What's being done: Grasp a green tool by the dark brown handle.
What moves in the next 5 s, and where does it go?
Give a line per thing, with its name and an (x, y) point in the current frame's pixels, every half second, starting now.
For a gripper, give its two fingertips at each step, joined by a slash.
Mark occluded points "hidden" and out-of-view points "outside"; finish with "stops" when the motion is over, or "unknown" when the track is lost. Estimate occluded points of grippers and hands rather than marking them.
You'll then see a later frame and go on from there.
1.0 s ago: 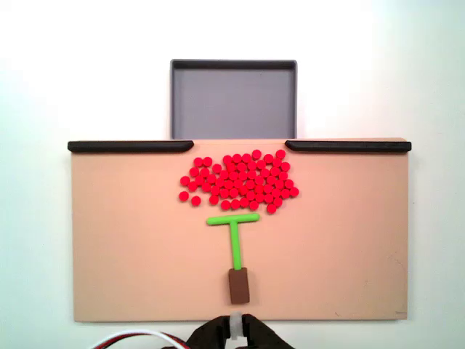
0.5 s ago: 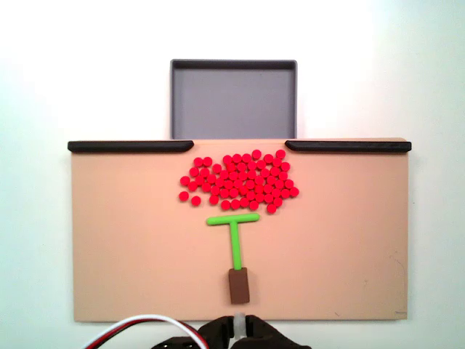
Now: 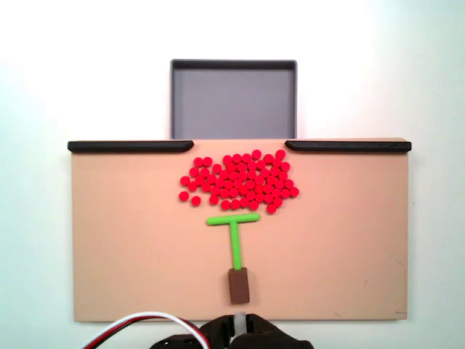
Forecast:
black robot gripper: (237, 315)/(243, 314) (249, 314)/(256, 314) (246, 306)/(253, 305) (231, 296)/(251, 294) (212, 294)/(255, 288) (210, 290)/(259, 283) (213, 287)/(256, 279) (215, 285)/(252, 278) (221, 284)/(251, 278) (227, 282)/(249, 278) (227, 284)/(250, 280)

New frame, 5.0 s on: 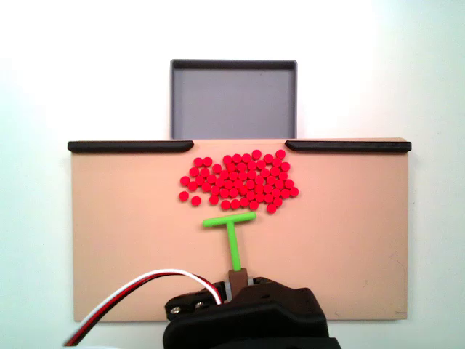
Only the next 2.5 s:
green T-shaped tool with brown handle: (235, 260) (237, 270) (231, 278) (225, 278) (225, 278) (217, 278)
black robot gripper: (227, 284)/(250, 280) (227, 297)/(251, 294) (219, 301)/(242, 302) (212, 301)/(235, 302) (213, 301)/(236, 302) (205, 301)/(228, 302)

